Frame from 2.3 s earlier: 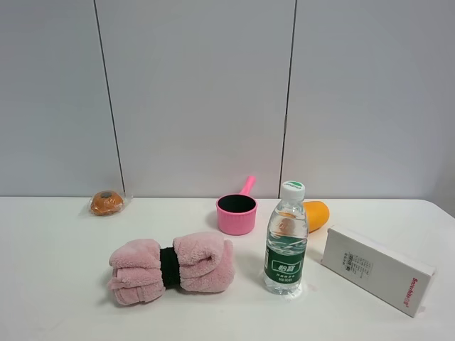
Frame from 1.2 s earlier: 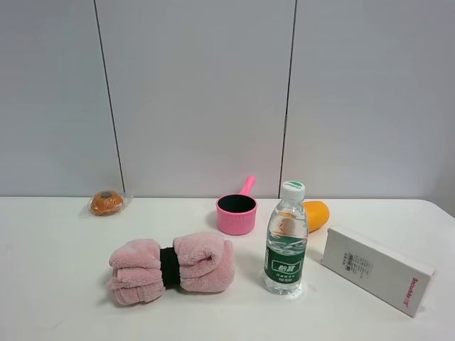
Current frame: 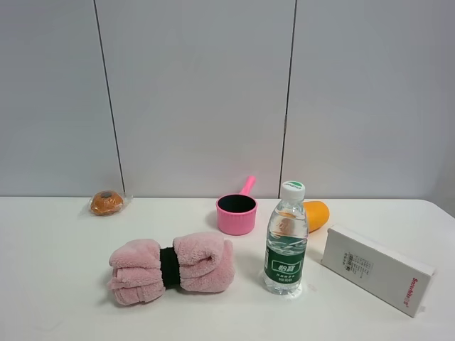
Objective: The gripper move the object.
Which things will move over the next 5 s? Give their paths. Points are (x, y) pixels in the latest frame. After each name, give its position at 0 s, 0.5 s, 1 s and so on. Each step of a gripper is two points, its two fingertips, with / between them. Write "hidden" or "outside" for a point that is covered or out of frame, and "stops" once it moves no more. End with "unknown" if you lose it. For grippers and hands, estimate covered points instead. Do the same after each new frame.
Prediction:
black robot gripper: outside outside outside outside (184, 87)/(181, 85) (235, 184)/(233, 181) (223, 229)/(220, 224) (213, 251)/(209, 243) (227, 217)/(218, 209) (242, 222)/(229, 210) (265, 232)/(250, 218)

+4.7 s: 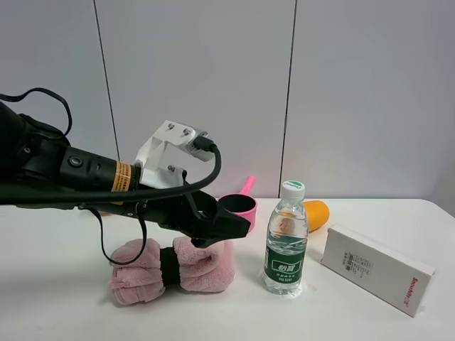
clear water bottle with green label: (287, 240) (287, 240) (287, 240) (287, 240) (287, 240) (288, 239) (308, 182) (257, 100) (165, 126) (157, 166) (165, 172)
black robot gripper: (248, 230)/(235, 216) (278, 234)/(263, 219) (308, 241)/(290, 224) (324, 251)/(303, 231) (329, 262)/(309, 239) (316, 258)/(303, 239) (335, 197)/(323, 184) (283, 113)/(273, 100) (186, 134)/(166, 128) (176, 174)/(154, 168) (183, 180)/(163, 174)

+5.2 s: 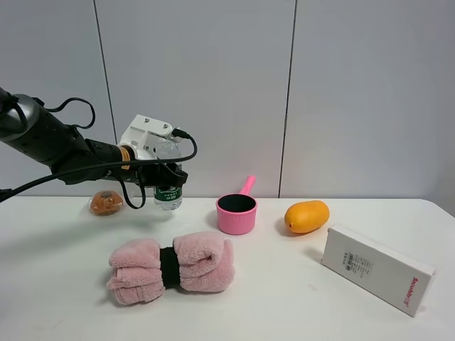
clear water bottle with green label: (166, 170) (166, 188) stops
black robot gripper: (183, 179)/(164, 173) (183, 198)/(164, 191) (176, 165)/(157, 159) (167, 118)/(148, 115) (122, 77)/(107, 74) (24, 62)/(16, 57) outside outside outside outside outside

